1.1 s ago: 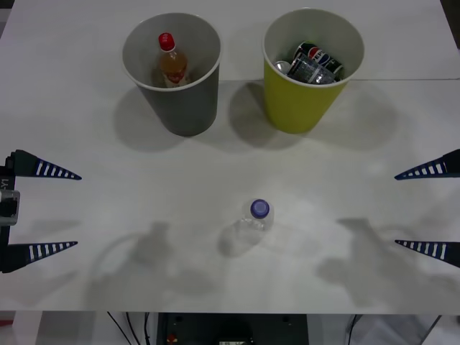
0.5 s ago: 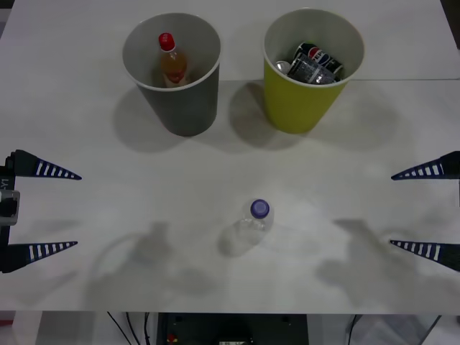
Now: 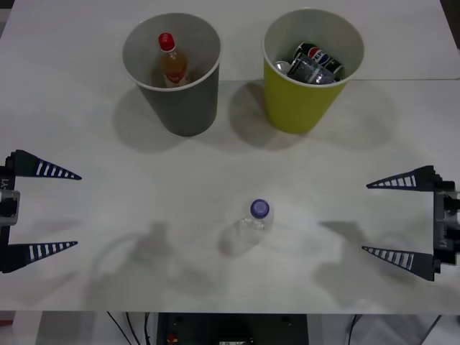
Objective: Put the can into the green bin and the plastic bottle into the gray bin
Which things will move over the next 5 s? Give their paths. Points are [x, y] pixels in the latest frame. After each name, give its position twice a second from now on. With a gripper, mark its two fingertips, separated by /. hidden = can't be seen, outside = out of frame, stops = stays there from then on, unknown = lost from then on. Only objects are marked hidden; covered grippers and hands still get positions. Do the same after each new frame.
clear plastic bottle with purple cap: [256, 221] [256, 221] [256, 221] [256, 221] [256, 221] [256, 223] [258, 224] [266, 218] [276, 205] [281, 188] [284, 158]
robot's right gripper: [367, 245]/[371, 188] [341, 250]/[345, 196] [304, 248]/[311, 197] [274, 248]/[282, 198] [246, 247]/[255, 198] [234, 242]/[243, 200] [239, 224]/[241, 217] [248, 219]/[249, 212] [259, 206]/[261, 200] [261, 189]/[264, 184] [264, 158]/[268, 153]

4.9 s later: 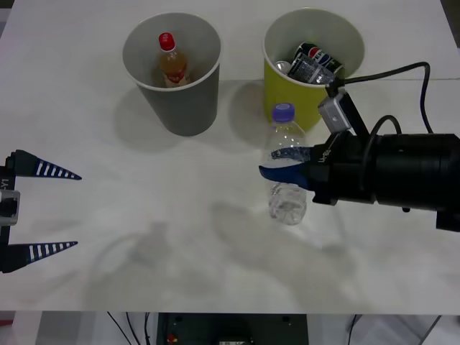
clear plastic bottle with purple cap: [285, 165] [274, 108] [247, 60] [204, 28] [175, 9] [170, 41] [193, 70] [196, 73] stops
robot's right gripper: [263, 163]/[267, 158] [254, 112]/[258, 107] [224, 51]/[228, 46] outside outside outside [153, 21]/outside [223, 84]/[245, 43] [281, 165]/[295, 110] [331, 214]/[335, 153] [364, 250]/[362, 186]

